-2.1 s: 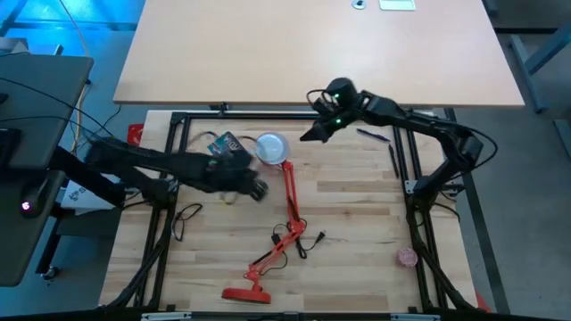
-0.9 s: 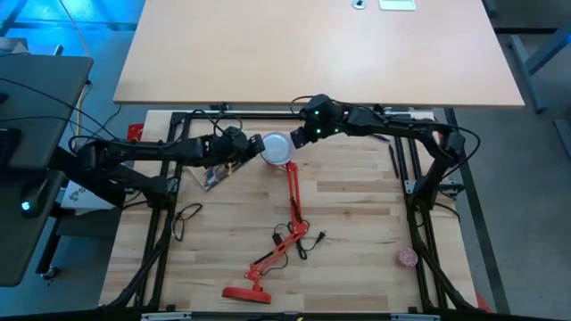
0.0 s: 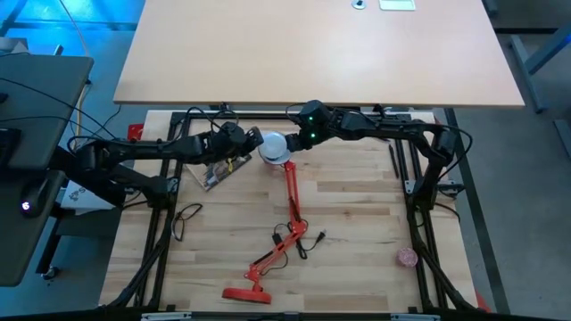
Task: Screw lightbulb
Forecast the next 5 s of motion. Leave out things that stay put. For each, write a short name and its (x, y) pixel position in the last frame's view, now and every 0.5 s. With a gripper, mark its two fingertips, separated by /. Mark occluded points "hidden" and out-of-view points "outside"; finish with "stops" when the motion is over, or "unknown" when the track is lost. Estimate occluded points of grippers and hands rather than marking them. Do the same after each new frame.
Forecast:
red desk lamp: (274, 218) (273, 217) (273, 217) (274, 218) (274, 218) (274, 218) (276, 206) (279, 194) (279, 194) (278, 200) (277, 205)
white lightbulb: (274, 144) (273, 143) (273, 144) (274, 147) (274, 147) (274, 147) (282, 137) (290, 128) (290, 128) (290, 132) (291, 137)
robot's left gripper: (261, 142)/(261, 142) (262, 136)/(262, 136) (259, 144)/(259, 144) (245, 155)/(245, 155) (270, 262)/(270, 262) (257, 307)/(257, 307) (251, 313)/(251, 313) (216, 257)/(216, 257) (243, 220)/(243, 220) (269, 184)/(269, 184) (270, 196)/(270, 196)
robot's right gripper: (283, 149)/(283, 149) (282, 149)/(282, 149) (287, 147)/(287, 147) (301, 131)/(301, 131) (336, 119)/(336, 119) (336, 120)/(336, 120) (335, 119)/(335, 119) (334, 121)/(334, 121) (312, 124)/(312, 124) (294, 113)/(294, 113) (295, 126)/(295, 126)

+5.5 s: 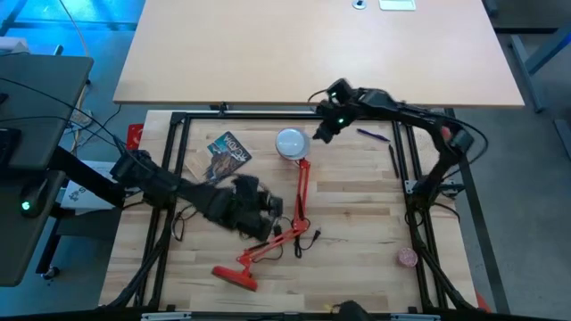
robot's left gripper: (268, 192)/(268, 192) (265, 133)/(265, 133) (271, 120)/(271, 120) (268, 118)/(268, 118) (267, 122)/(267, 122) (268, 123)/(268, 123) (268, 123)/(268, 123) (246, 100)/(246, 100) (251, 90)/(251, 90) (252, 86)/(252, 86) (256, 94)/(256, 94)
robot's right gripper: (312, 139)/(312, 139) (312, 127)/(312, 127) (298, 135)/(298, 135) (292, 128)/(292, 128) (289, 129)/(289, 129) (292, 141)/(292, 141) (290, 133)/(290, 133) (283, 136)/(283, 136) (286, 139)/(286, 139) stops

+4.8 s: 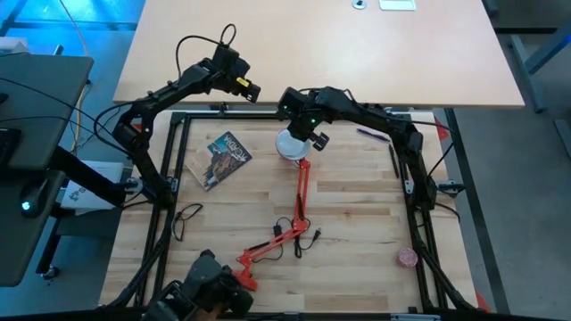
robot's left gripper: (255, 89)/(255, 89) (252, 121)/(252, 121) (248, 141)/(248, 141) (252, 150)/(252, 150) (253, 152)/(253, 152) (249, 158)/(249, 158) (254, 173)/(254, 173) (269, 194)/(271, 196) (298, 186)/(306, 187) (301, 181)/(301, 181) (305, 178)/(305, 178)
robot's right gripper: (293, 137)/(293, 137) (291, 142)/(291, 142) (298, 139)/(298, 139) (296, 141)/(296, 141) (285, 148)/(285, 148) (300, 134)/(300, 134) (319, 138)/(319, 138) (336, 137)/(336, 137) (342, 131)/(342, 131) stops

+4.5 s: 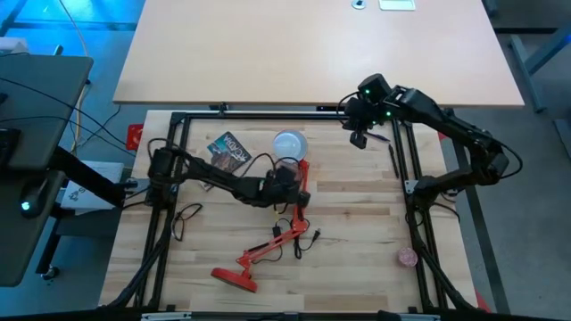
white lightbulb: (287, 146) (287, 146) (290, 146) (296, 149) (302, 152) stops
robot's left gripper: (301, 181)/(301, 181) (305, 178)/(305, 178) (306, 179)/(306, 179) (309, 184)/(309, 184) (313, 187)/(313, 187) stops
robot's right gripper: (343, 128)/(343, 128) (342, 127)/(342, 127) (341, 126)/(341, 126) (317, 127)/(317, 127) (298, 140)/(298, 140) (298, 136)/(299, 124) (290, 144)/(292, 128) (290, 156)/(288, 139) (294, 153)/(297, 129) (316, 127)/(333, 111) (305, 150)/(322, 140)

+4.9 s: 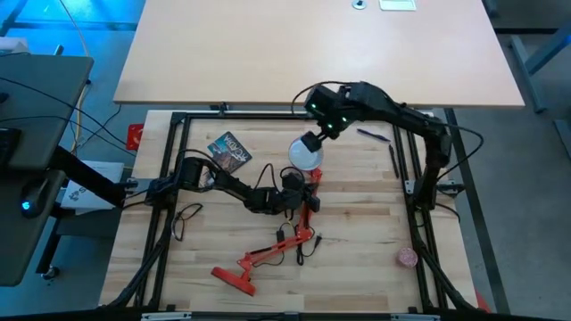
robot's right gripper: (310, 145)/(326, 132) (297, 155)/(315, 146) (299, 156)/(317, 145) (307, 156)/(318, 142) (305, 150)/(307, 147) (302, 148)/(302, 148) (296, 144)/(296, 144) (305, 155)/(305, 155) (306, 154)/(306, 154) (301, 166)/(301, 166) (299, 135)/(299, 135)

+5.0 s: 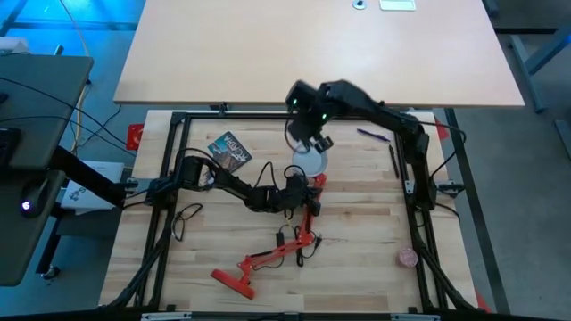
red desk lamp: (285, 221) (283, 221) (284, 220) (284, 220) (281, 223) (275, 230) (270, 236) stops
white lightbulb: (309, 160) (305, 159) (306, 159) (307, 159) (303, 162) (296, 167) (288, 172) (286, 173) (286, 173) (283, 174) (287, 175)
robot's left gripper: (318, 194)/(318, 194) (321, 194)/(321, 194) (300, 176)/(300, 176) (290, 160)/(290, 160) (297, 155)/(297, 155) (294, 142)/(294, 142) (256, 154)/(256, 154) (257, 165)/(257, 165) (262, 166)/(262, 166) (263, 170)/(263, 170) (272, 175)/(272, 175)
robot's right gripper: (299, 135)/(299, 135) (320, 122)/(320, 122) (327, 128)/(327, 128) (318, 152)/(318, 152) (308, 160)/(308, 159) (299, 141)/(299, 141) (331, 164)/(331, 164) (313, 170)/(313, 166) (307, 173)/(309, 159) (296, 177)/(300, 169) (294, 175)/(300, 166)

